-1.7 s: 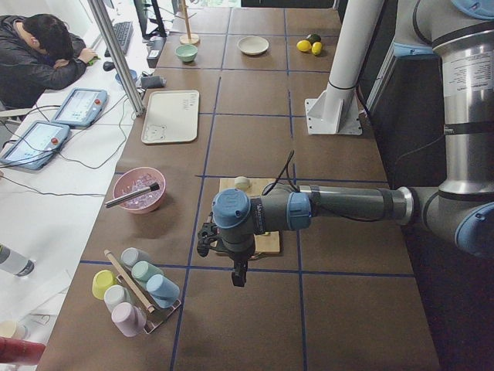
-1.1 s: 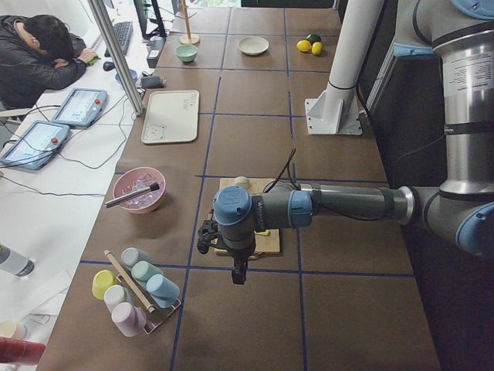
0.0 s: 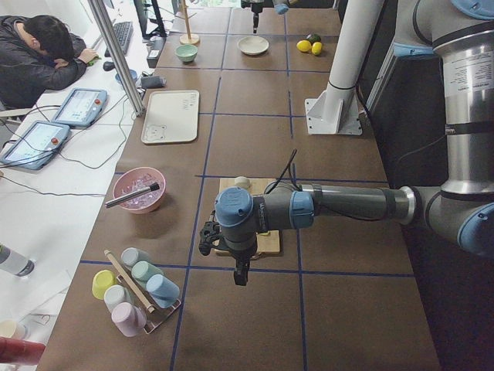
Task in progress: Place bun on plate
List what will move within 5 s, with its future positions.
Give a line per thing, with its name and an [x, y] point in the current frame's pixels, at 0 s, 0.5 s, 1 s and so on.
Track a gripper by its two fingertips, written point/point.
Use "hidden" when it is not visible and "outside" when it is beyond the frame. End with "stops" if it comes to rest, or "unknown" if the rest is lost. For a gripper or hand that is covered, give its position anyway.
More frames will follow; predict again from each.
cream round plate: [253, 46] [253, 46] [253, 47] [251, 51] [249, 57] [243, 80] [238, 106] [239, 111] stops
robot's left gripper: [245, 280]/[250, 251] [245, 280]/[250, 251] [245, 280]/[250, 251] [245, 280]/[250, 251] [245, 279]/[250, 250] [244, 279]/[249, 250] [244, 279]/[249, 250] [244, 279]/[249, 250] [241, 276]/[247, 248] [231, 270]/[239, 243] [219, 264]/[231, 239]
robot's right gripper: [256, 32]/[255, 27] [258, 40]/[257, 34] [256, 41]/[255, 39] [254, 40]/[254, 40] [251, 45]/[251, 45] [243, 69]/[244, 69] [244, 95]/[244, 95] [246, 103]/[248, 99] [240, 81]/[243, 74] [246, 43]/[243, 34] [256, 14]/[249, 6]

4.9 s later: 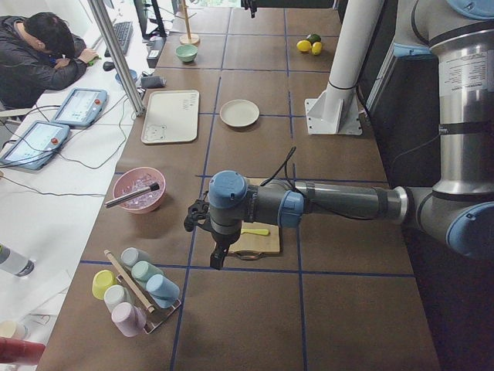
small white bun: hidden hidden hidden [242, 183] [242, 183] [242, 183] [242, 178] [242, 163] [241, 144] [241, 125] [241, 109]
robot's left gripper: [221, 266]/[232, 240] [210, 259]/[223, 234] [213, 235]/[224, 211] [228, 196]/[232, 176] [239, 191]/[240, 173] [241, 192]/[242, 177] [243, 186]/[243, 180] [241, 165]/[241, 160] [243, 130]/[243, 126] [242, 114]/[241, 111] [243, 115]/[241, 108]
robot's right gripper: [253, 18]/[247, 11] [263, 0]/outside stops

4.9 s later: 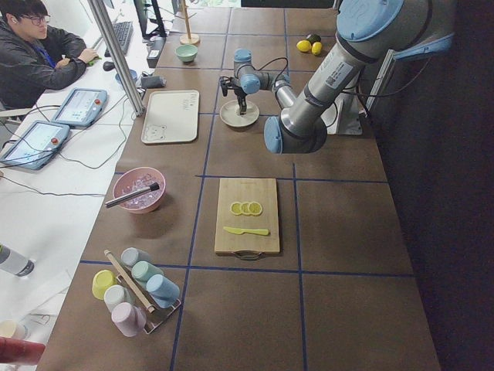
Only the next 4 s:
robot's left gripper: [242, 115]/[241, 108] [241, 114]/[239, 102] [243, 125]/[245, 112] [243, 155]/[252, 139] [237, 209]/[247, 187] [248, 264]/[250, 236] [251, 280]/[251, 251] [252, 280]/[252, 251] [247, 283]/[248, 254]

